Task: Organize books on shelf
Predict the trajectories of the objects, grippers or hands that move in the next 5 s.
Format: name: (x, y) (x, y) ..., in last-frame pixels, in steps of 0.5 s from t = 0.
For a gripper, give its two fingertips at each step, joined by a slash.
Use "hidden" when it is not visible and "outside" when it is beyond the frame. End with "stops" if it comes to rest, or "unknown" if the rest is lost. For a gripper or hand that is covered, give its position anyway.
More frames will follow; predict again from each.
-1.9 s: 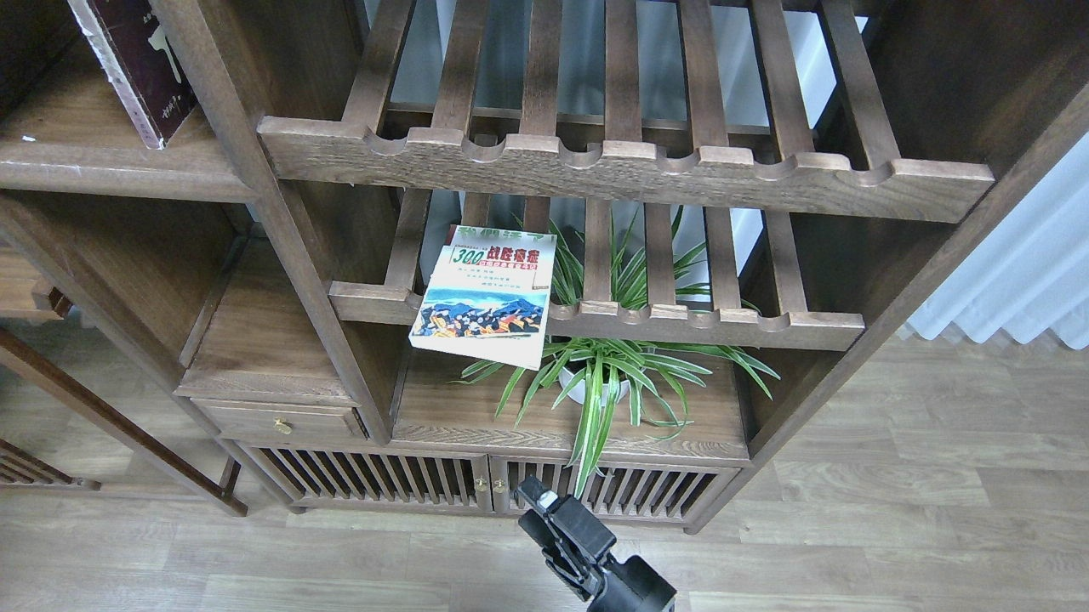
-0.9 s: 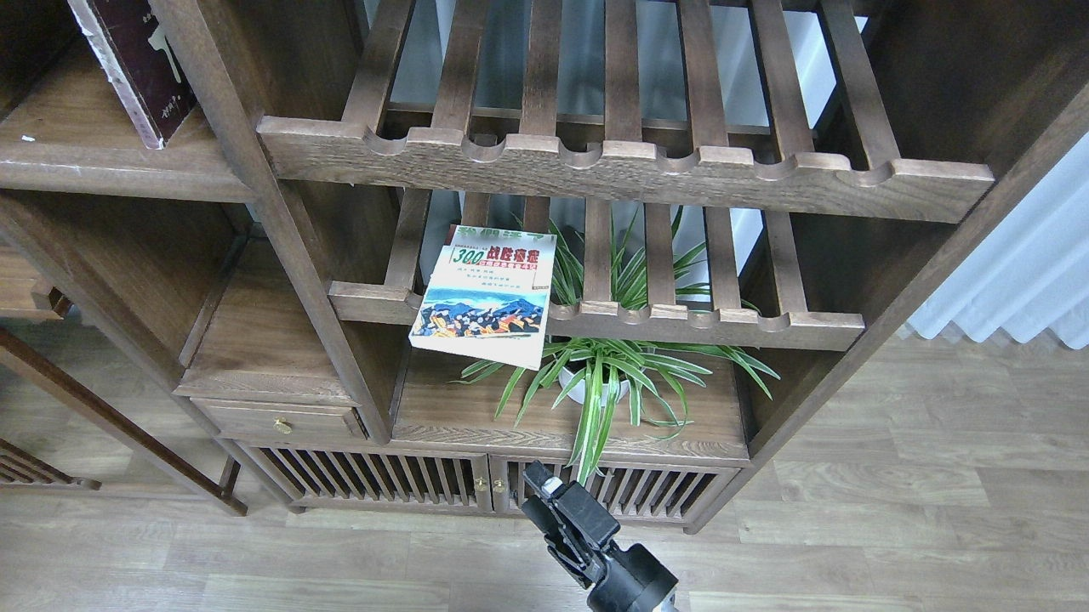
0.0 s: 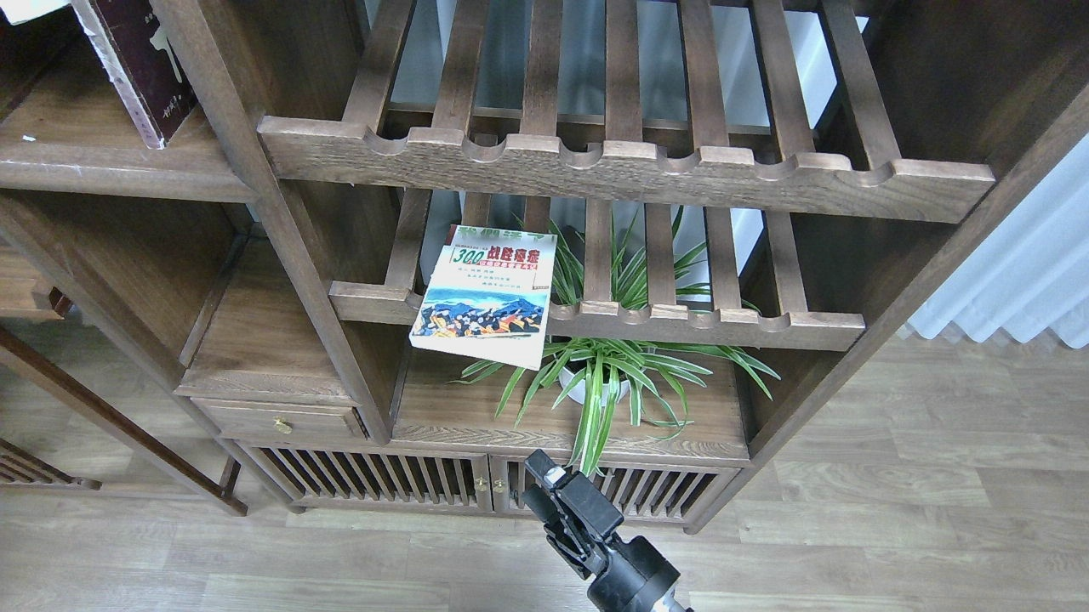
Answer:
green and white book: (32, 5) (46, 15) (60, 26) (64, 30) (68, 34) (80, 40) (94, 43) (104, 44) stops
robot's left gripper: outside outside outside outside outside outside outside outside/(27, 51) outside/(57, 179) (25, 250)/(117, 302) (26, 308)/(118, 357)
robot's right gripper: (555, 452)/(499, 499) (558, 446)/(503, 492) (559, 417)/(502, 462) (560, 411)/(503, 455) (561, 410)/(504, 454) (560, 411)/(503, 455) (562, 406)/(504, 451) (566, 413)/(507, 459) (567, 417)/(507, 462) (573, 410)/(515, 455) (556, 387)/(499, 436)

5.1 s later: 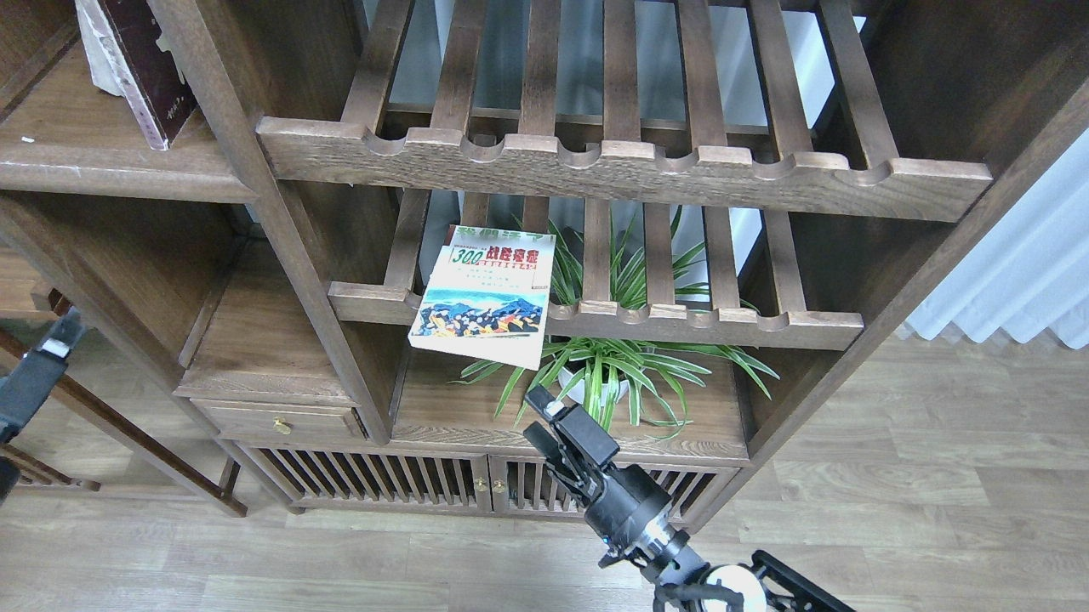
book with mountain picture cover: (485, 296) (485, 296) (485, 296) (485, 296) (485, 296) (485, 295) (481, 295) (464, 331) (456, 397) (427, 442) (396, 470)
robot's left gripper: (25, 318)/(117, 367) (14, 342)/(108, 388) (9, 342)/(103, 388) outside/(89, 389) outside/(88, 388) outside/(71, 386) outside/(65, 388) (1, 358)/(103, 391) (124, 380)/(208, 414) (212, 419)/(284, 457) (267, 428)/(333, 466)
robot's right gripper: (555, 380)/(497, 429) (542, 338)/(484, 391) (527, 350)/(470, 404) (539, 327)/(483, 376) (533, 323)/(480, 372) (522, 321)/(492, 347) (501, 328)/(498, 331) (488, 382)/(485, 384) (481, 464)/(478, 467) (462, 471)/(459, 474) (422, 503)/(419, 507)

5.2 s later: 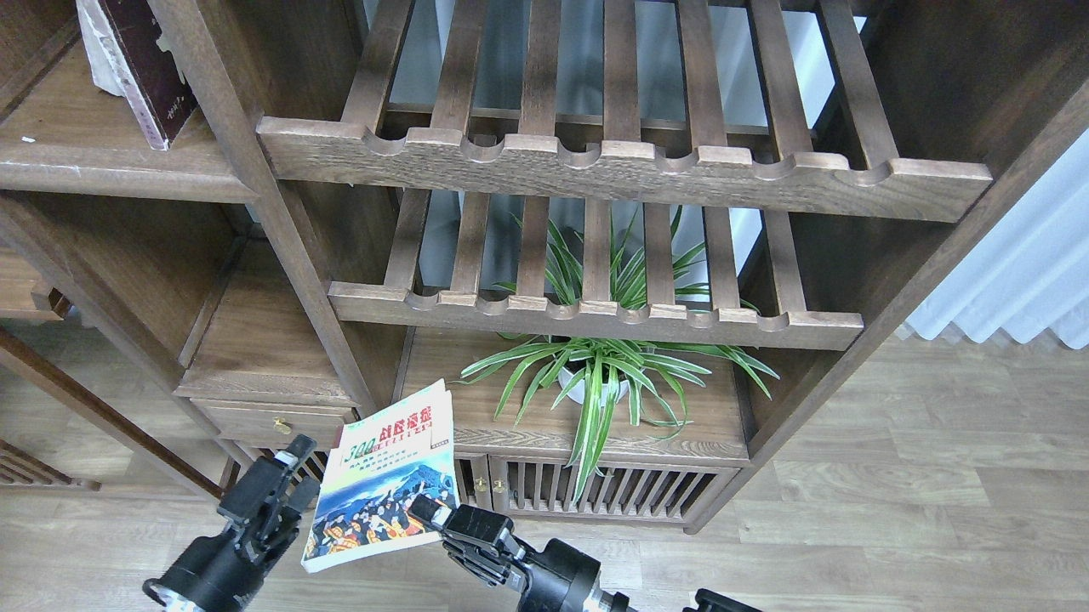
book with mountain picture cover: (385, 478) (373, 488) (377, 491) (376, 490) (368, 491) (304, 467) (171, 409) (46, 349) (13, 249) (9, 116) (21, 32)
robot's left gripper: (296, 437)/(358, 474) (334, 443)/(389, 477) (367, 451)/(375, 456) (368, 474)/(373, 478) (334, 471)/(341, 475) (199, 422)/(205, 424) (132, 403)/(138, 405) outside outside outside outside
robot's right gripper: (416, 508)/(413, 512) (400, 530)/(397, 535) (399, 538)/(396, 543) (427, 500)/(424, 504) (457, 474)/(410, 549) (465, 469)/(417, 543) (464, 472)/(417, 546) (474, 479)/(428, 551) stops

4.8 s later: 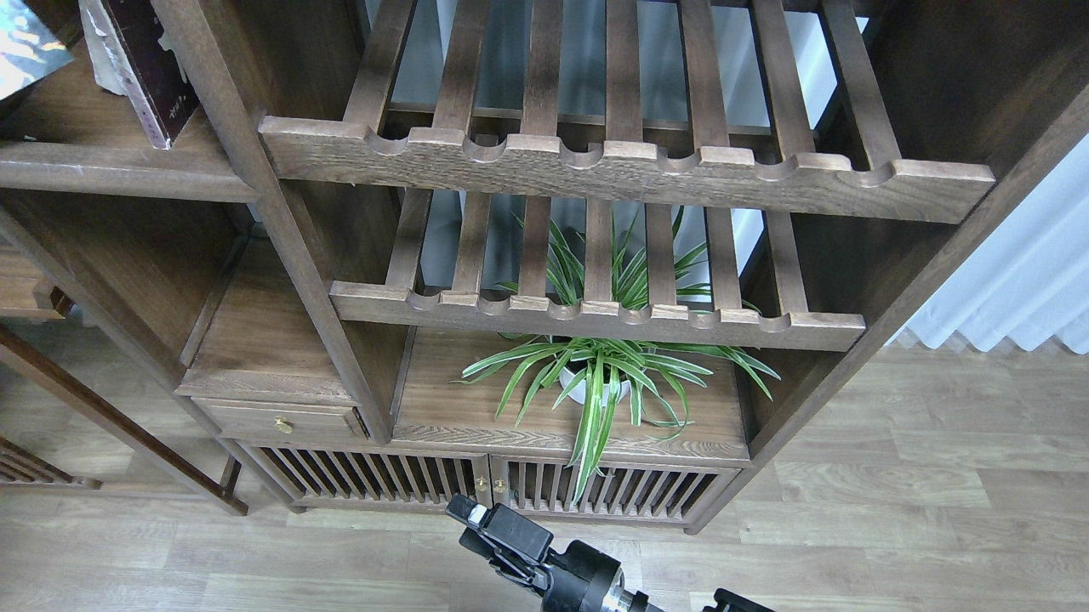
book with mountain picture cover: (17, 42) (27, 17) (8, 2) (26, 2) hidden hidden hidden hidden (42, 65) stops
green and white book: (104, 44) (104, 44) (104, 44) (101, 46) (89, 48) (40, 57) (76, 53) (107, 49) stops

